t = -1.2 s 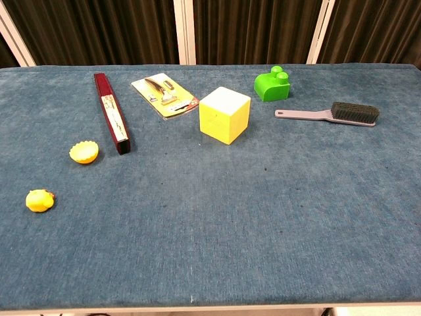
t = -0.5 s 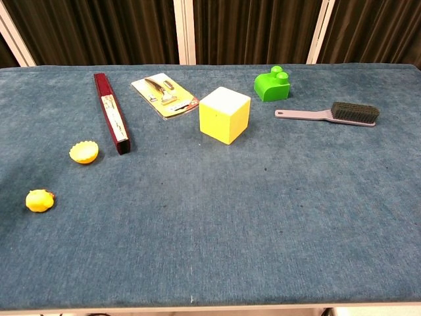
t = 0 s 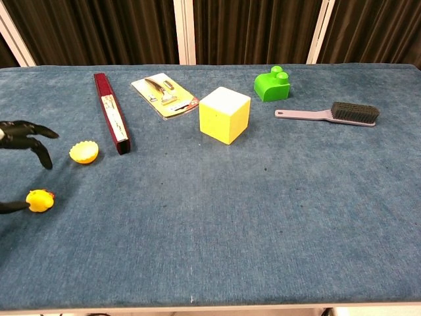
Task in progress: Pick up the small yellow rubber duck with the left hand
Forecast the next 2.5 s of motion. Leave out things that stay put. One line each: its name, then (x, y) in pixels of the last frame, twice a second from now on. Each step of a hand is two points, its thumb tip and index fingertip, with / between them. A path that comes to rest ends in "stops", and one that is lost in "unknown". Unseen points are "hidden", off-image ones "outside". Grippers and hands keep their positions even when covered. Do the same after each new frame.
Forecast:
small yellow rubber duck: (40, 200) (40, 201) (45, 164) (84, 140) (84, 147) (84, 149)
left robot hand: (29, 205)/(50, 168) (35, 210)/(44, 189) (42, 173)/(48, 151) (83, 146)/(87, 130) (79, 147)/(91, 127) outside

